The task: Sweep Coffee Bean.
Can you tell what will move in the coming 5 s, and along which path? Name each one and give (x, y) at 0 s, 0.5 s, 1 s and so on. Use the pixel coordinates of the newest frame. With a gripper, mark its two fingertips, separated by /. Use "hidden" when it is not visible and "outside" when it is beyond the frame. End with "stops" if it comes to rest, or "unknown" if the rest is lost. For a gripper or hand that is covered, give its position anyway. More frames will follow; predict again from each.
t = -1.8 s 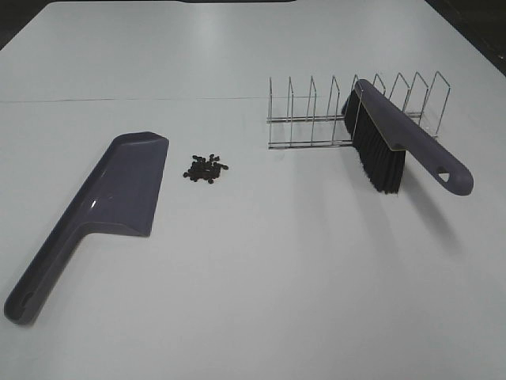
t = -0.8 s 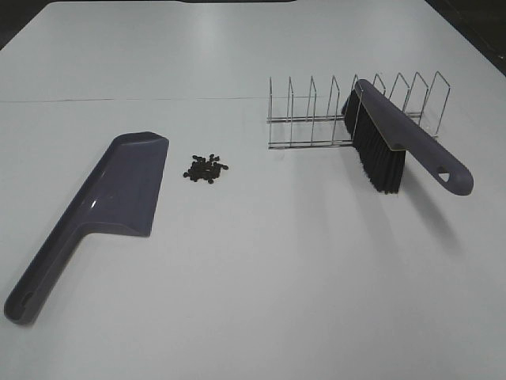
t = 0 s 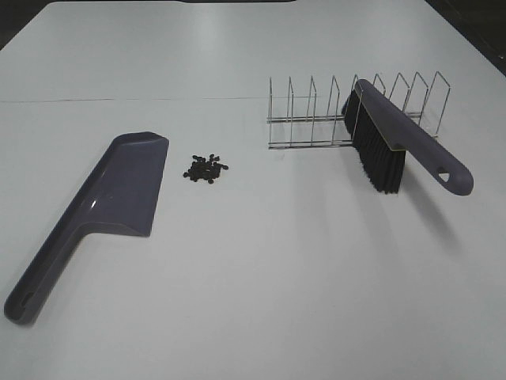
left gripper: outside outside outside outside outside (0, 236)/(37, 249) (7, 241)/(73, 255) (22, 248)/(79, 259) (35, 250)/(70, 260) (41, 250)/(65, 258) (42, 250)/(66, 258)

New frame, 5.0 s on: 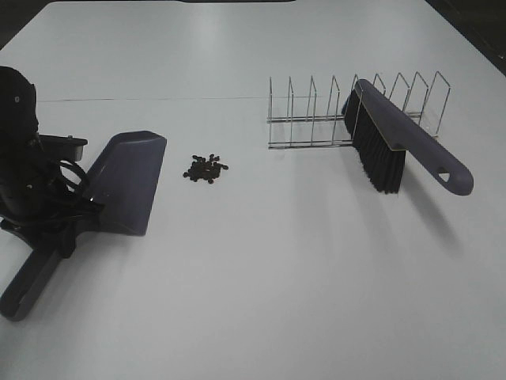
purple brush with black bristles: (397, 139) (397, 139) (397, 139) (397, 139) (397, 139) (397, 139) (397, 139) (399, 140) (400, 137) (398, 123) (394, 86)
right gripper: outside outside outside outside outside (370, 112)/(435, 111) (373, 139)/(428, 136) (385, 148)/(421, 144) (392, 147)/(415, 140) (390, 135)/(414, 128) (378, 102)/(407, 94)

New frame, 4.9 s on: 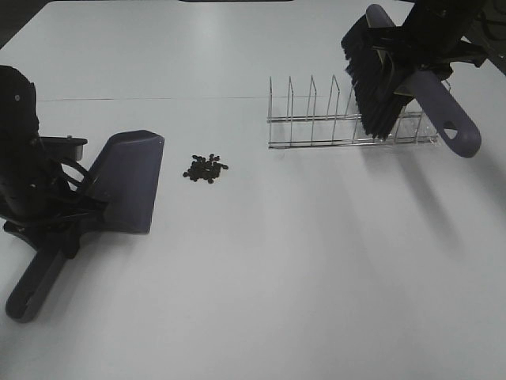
dark purple dustpan: (98, 208) (98, 208) (98, 208) (98, 208) (100, 205) (104, 199) stops
purple brush with black bristles: (401, 81) (349, 121) (300, 153) (283, 148) (276, 154) (276, 158) (273, 156) (263, 155) (252, 155) (221, 157) (183, 162)
pile of coffee beans: (206, 169) (206, 169) (206, 169) (206, 169) (206, 169) (206, 169) (206, 169) (206, 169) (206, 169) (188, 176) (164, 187)
left gripper: (44, 251)/(70, 259) (44, 251)/(70, 259) (44, 251)/(70, 259) (44, 251)/(70, 259) (47, 247)/(73, 255) (52, 241)/(78, 248) stops
right gripper: (385, 97)/(414, 89) (336, 138)/(362, 131) (290, 172)/(314, 165) (273, 168)/(296, 161) (265, 174)/(289, 168) (263, 177)/(287, 171) (262, 176)/(285, 169) (252, 173)/(274, 166) (241, 170)/(263, 162) (211, 172)/(233, 165) (173, 176)/(197, 170)

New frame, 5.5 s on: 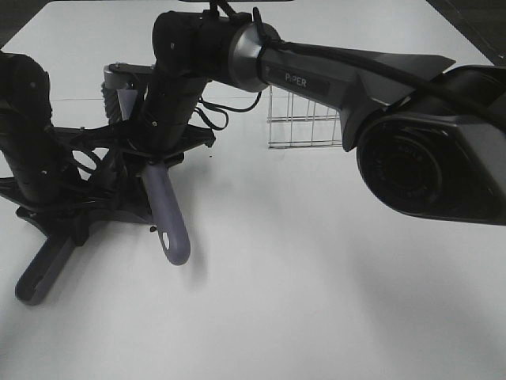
dark purple dustpan: (105, 197) (101, 200) (87, 218) (79, 231) stops
purple brush with black bristles: (142, 166) (159, 131) (163, 123) (190, 132) (241, 157) (234, 175) (183, 188) (131, 202) (140, 171) (172, 170) (145, 194)
pile of coffee beans: (138, 198) (133, 199) (124, 207) (118, 214) (118, 215) (118, 215) hidden hidden hidden (96, 219) (96, 219)
left gripper: (54, 239)/(80, 245) (49, 241)/(76, 249) (31, 260)/(57, 269) (20, 275)/(46, 285) (20, 279)/(48, 289) stops
right gripper: (133, 180)/(158, 176) (151, 158)/(178, 152) (154, 149)/(183, 142) (181, 155)/(208, 147) (232, 178)/(256, 168) (226, 194)/(248, 184) (172, 204)/(197, 196) (118, 213)/(146, 209) (126, 187)/(156, 181) (162, 191)/(190, 183) (133, 213)/(162, 206)

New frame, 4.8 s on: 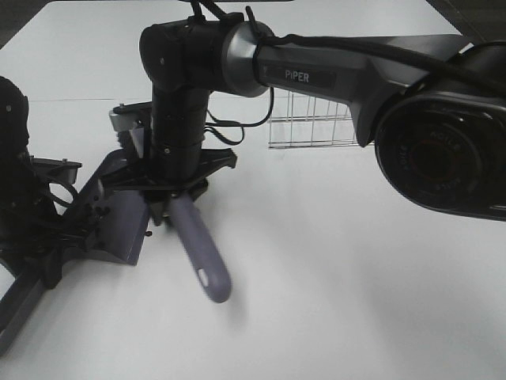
dark purple dustpan: (79, 234) (80, 233) (81, 233) (81, 233) (81, 232) (85, 228) (91, 218) (103, 198) stops
purple brush with black bristles: (168, 198) (111, 188) (168, 174) (185, 162) (218, 105) (278, 123) (320, 132) (290, 112) (247, 115) (208, 135) (177, 132)
pile of coffee beans: (96, 219) hidden (97, 216) (97, 216) (97, 216) (98, 212) (101, 202) (112, 184) stops
left gripper: (22, 279)/(50, 289) (24, 276)/(53, 286) (24, 275)/(53, 286) (25, 275)/(53, 286) (26, 275)/(54, 285) (29, 273)/(57, 282) (35, 263)/(64, 271) (50, 240)/(77, 247) stops
right gripper: (157, 218)/(185, 211) (97, 206)/(127, 199) (158, 194)/(188, 186) (174, 184)/(204, 175) (204, 130)/(234, 120) (261, 145)/(292, 136) (300, 153)/(332, 143) (274, 132)/(303, 125) (237, 134)/(261, 129) (198, 151)/(222, 147) (168, 151)/(193, 146)

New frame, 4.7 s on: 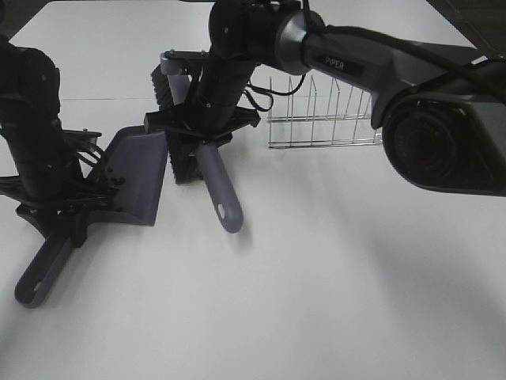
purple brush with black bristles: (194, 144) (169, 126) (197, 120) (181, 118) (148, 117) (205, 105) (255, 116) (338, 142) (420, 169) (429, 162) (410, 141)
left gripper: (51, 241)/(77, 249) (53, 238)/(78, 246) (53, 238)/(78, 245) (53, 237)/(79, 245) (54, 236)/(79, 244) (55, 235)/(80, 243) (57, 235)/(82, 242) (59, 235)/(84, 242) (61, 237)/(86, 243) stops
right gripper: (183, 158)/(208, 154) (160, 148)/(186, 143) (187, 138)/(209, 133) (171, 138)/(195, 132) (140, 141)/(165, 135) (197, 128)/(222, 121) (246, 137)/(272, 129) (322, 164)/(352, 154) (402, 191)/(433, 180) (414, 181)/(442, 172) (397, 158)/(422, 150)

